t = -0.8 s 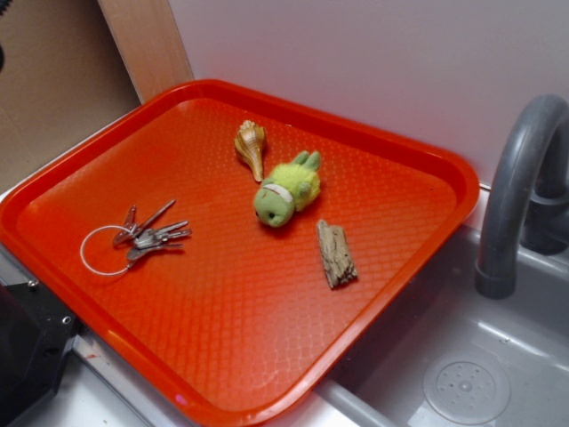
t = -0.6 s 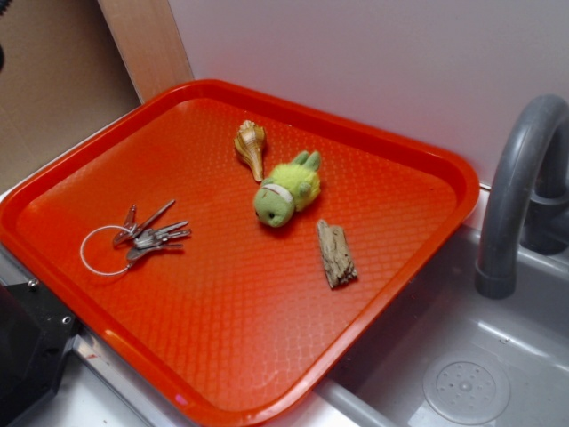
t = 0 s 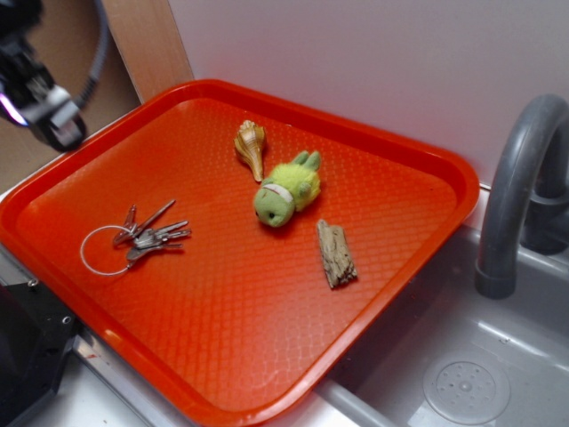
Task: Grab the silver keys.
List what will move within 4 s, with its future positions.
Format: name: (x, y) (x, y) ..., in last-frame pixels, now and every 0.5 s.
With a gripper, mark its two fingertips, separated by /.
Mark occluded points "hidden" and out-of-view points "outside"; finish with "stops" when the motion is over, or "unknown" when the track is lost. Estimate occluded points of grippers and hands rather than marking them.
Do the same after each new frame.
silver keys on a ring: (140, 238) (140, 238) (140, 238) (140, 238) (140, 238) (141, 238) (146, 240) (153, 241) (138, 206)
robot's right gripper: (32, 121)/(71, 139) (69, 174)/(106, 195) (60, 191)/(96, 215) (63, 210)/(108, 226) (69, 231)/(124, 237) (87, 249)/(133, 250) (119, 260)/(161, 265) (137, 275)/(161, 279) (123, 213)/(133, 219)

